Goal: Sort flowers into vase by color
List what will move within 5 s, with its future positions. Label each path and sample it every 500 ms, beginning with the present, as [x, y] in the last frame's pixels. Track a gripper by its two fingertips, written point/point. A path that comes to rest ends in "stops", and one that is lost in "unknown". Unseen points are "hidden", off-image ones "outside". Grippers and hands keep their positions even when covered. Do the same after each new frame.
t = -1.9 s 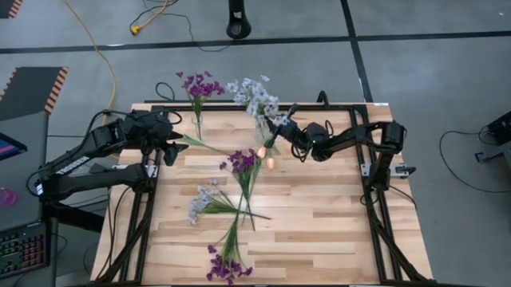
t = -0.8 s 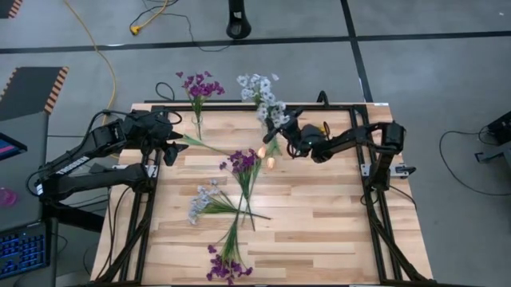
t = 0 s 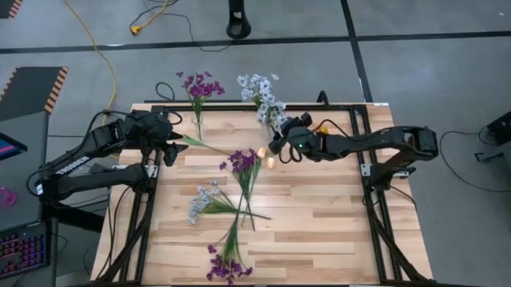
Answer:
peach tulip: [254, 175] [254, 175] [254, 175] [254, 175] [254, 175] [254, 175] [254, 175] [253, 175] [254, 176] [262, 178] [277, 180]
peach tulip: [272, 147] [272, 147] [272, 147] [272, 147] [272, 147] [272, 147] [272, 147] [272, 147] [273, 147] [280, 149] [288, 154]
light blue flower bunch: [217, 206] [217, 206] [217, 206] [217, 206] [217, 206] [217, 206] [217, 206] [216, 206] [214, 205] [209, 201] [208, 200]
robot's left gripper: [183, 137]/[188, 146] [185, 141]/[189, 151] [203, 159]/[204, 170] [226, 177]/[227, 189] [247, 183]/[249, 194] [251, 183]/[254, 193] [249, 181]/[253, 191] [249, 184]/[252, 194] [250, 187]/[252, 192] [253, 188]/[253, 190] [263, 184]/[263, 185]
robot's right gripper: [271, 127]/[281, 119] [275, 137]/[284, 127] [270, 150]/[278, 139] [269, 158]/[277, 147] [269, 164]/[276, 152] [269, 166]/[276, 154] [269, 166]/[276, 154] [269, 166]/[276, 154] [270, 166]/[276, 154] [270, 171]/[276, 158] [270, 180]/[275, 166]

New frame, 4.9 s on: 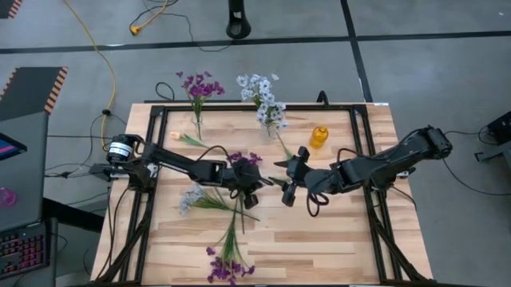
peach tulip: [276, 183] [278, 170] [279, 158] [280, 145] [283, 147] [285, 148] [287, 148] [287, 147] [287, 147] [279, 138] [273, 132]
robot's left gripper: [263, 186]/[263, 186] [262, 167]/[262, 167] [257, 151]/[257, 152] [256, 152]/[256, 153] [257, 156]/[257, 156] [259, 156]/[259, 156] [261, 153]/[261, 154] [261, 153]/[261, 154] [261, 153]/[261, 153] [253, 147]/[253, 148] [245, 141]/[245, 142]
robot's right gripper: [270, 178]/[275, 165] [272, 186]/[276, 171] [263, 184]/[271, 173] [269, 175]/[280, 171] [270, 170]/[280, 167] [272, 166]/[282, 164] [271, 166]/[282, 162] [282, 181]/[290, 177] [273, 180]/[280, 178] [253, 176]/[258, 172] [244, 156]/[247, 151]

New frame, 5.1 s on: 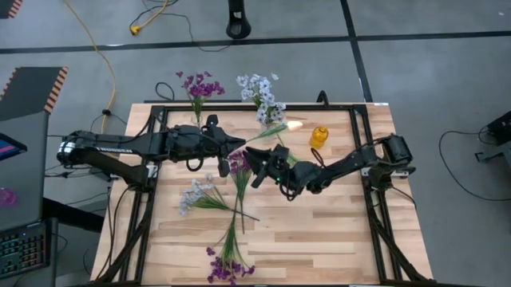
peach tulip: [272, 132] [271, 134] [271, 134] [271, 133] [272, 134] [273, 135] [274, 138] [302, 124] [337, 107] stops
robot's left gripper: [245, 142]/[245, 142] [244, 143]/[244, 143] [244, 143]/[244, 143] [244, 143]/[244, 144] [244, 143]/[244, 144] [244, 143]/[244, 144] [244, 145]/[245, 147] [222, 139]/[223, 145] [215, 147]/[216, 152] stops
robot's right gripper: [243, 152]/[247, 148] [248, 151]/[251, 146] [248, 151]/[251, 147] [248, 141]/[252, 138] [247, 141]/[250, 138] [247, 140]/[248, 139] [250, 141]/[251, 141] [293, 124]/[294, 123] [329, 107]/[330, 107] [336, 109]/[337, 109] [335, 113]/[336, 113]

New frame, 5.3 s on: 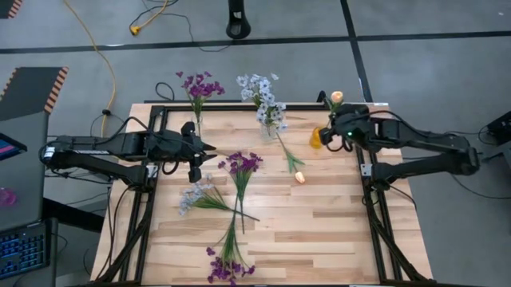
peach tulip: [331, 112] [324, 117] [322, 117] [320, 118] stops
peach tulip: [291, 159] [291, 159] [291, 159] [291, 159] [291, 159] [291, 159] [291, 159] [291, 159] [291, 159] [291, 160] [292, 169]
robot's right gripper: [329, 116]/[330, 116] [323, 119]/[325, 118] [325, 117]/[327, 116] [319, 127]/[328, 121] [315, 140]/[322, 136] [298, 160]/[305, 155] [283, 161]/[291, 156] [284, 157]/[292, 152] [286, 156]/[293, 152] [288, 159]/[293, 157] [289, 172]/[292, 169]

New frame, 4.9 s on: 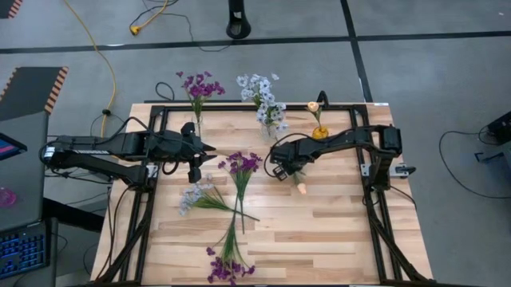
light blue flower bunch: [271, 118] [267, 119] [248, 116] stops
clear glass vase: [268, 132] [267, 132] [258, 133] stops
peach tulip: [292, 167] [293, 175] [291, 185] [286, 182] [279, 174] [269, 164] [262, 156] stops
robot's left gripper: [215, 150]/[216, 155] [215, 150]/[216, 155] [215, 150]/[216, 155] [218, 157]/[218, 163] [233, 162]/[233, 172] [239, 167]/[239, 175] [241, 168]/[242, 176] [240, 161]/[241, 169] [237, 160]/[239, 166] stops
robot's right gripper: [289, 169]/[293, 166] [290, 179]/[291, 178] [292, 188]/[293, 188] [289, 187]/[289, 186] [273, 173]/[273, 172] [260, 157]/[260, 156] [255, 156]/[255, 155] [255, 156]/[255, 155] [255, 156]/[254, 155] [250, 155]/[250, 154] [251, 157]/[250, 153]

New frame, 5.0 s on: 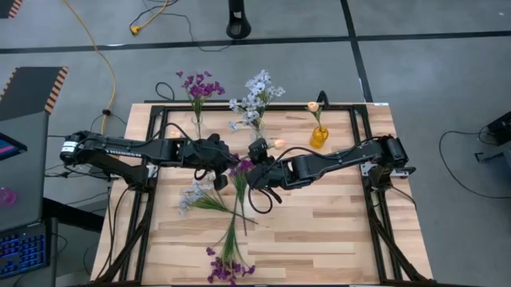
peach tulip: [259, 155] [259, 155] [260, 155] [263, 150] [266, 146] [267, 144] [271, 142] [272, 147] [272, 152] [276, 147] [321, 130]
robot's left gripper: [237, 163]/[237, 163] [237, 163]/[237, 163] [238, 163]/[238, 163] [241, 160]/[241, 160] [244, 158]/[244, 158] [246, 156]/[246, 156] [250, 155]/[250, 155] [250, 159]/[250, 159] [250, 158]/[250, 159] [246, 155]/[246, 164] [243, 155]/[244, 164]
robot's right gripper: [251, 157]/[250, 153] [250, 160]/[250, 150] [265, 155]/[269, 145] [300, 156]/[309, 149] [278, 174]/[285, 170] [264, 162]/[265, 158] [253, 157]/[254, 152] [250, 155]/[252, 149] [251, 153]/[251, 152] [262, 148]/[263, 146] [309, 128]/[310, 127]

